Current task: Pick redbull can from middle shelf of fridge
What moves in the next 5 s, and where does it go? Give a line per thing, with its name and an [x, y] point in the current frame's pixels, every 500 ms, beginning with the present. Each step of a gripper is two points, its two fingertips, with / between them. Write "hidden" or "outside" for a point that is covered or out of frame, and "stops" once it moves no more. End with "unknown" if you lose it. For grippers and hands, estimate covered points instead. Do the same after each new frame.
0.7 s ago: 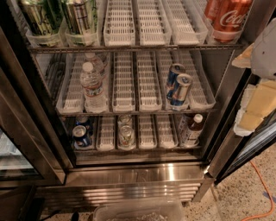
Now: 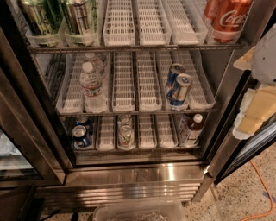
robot gripper: [238, 136]/[235, 65] [225, 143]/[226, 75] [211, 151]/[218, 85] [208, 153]/[219, 87] [200, 158]/[220, 95] [182, 151]/[215, 97] [174, 142]/[213, 94] [170, 140]/[212, 95] [167, 138]/[211, 96] [163, 123]/[214, 90] [160, 115]/[213, 89]

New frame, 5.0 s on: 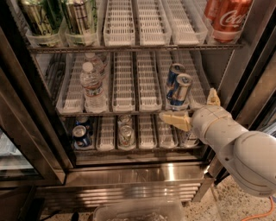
blue and silver Red Bull can: [181, 90] [181, 90] [181, 90] [181, 90] [181, 90] [181, 90] [180, 90] [180, 90] [177, 88] [173, 88] [172, 95]
robot gripper: [160, 115]/[213, 89] [163, 111]/[211, 90] [165, 106]/[210, 90] [166, 101]/[202, 88] [166, 95]/[195, 85] [170, 93]/[190, 87] [169, 93]/[190, 87] [169, 92]/[189, 86] [166, 90]/[188, 82] [162, 90]/[185, 81] [160, 98]/[184, 87]

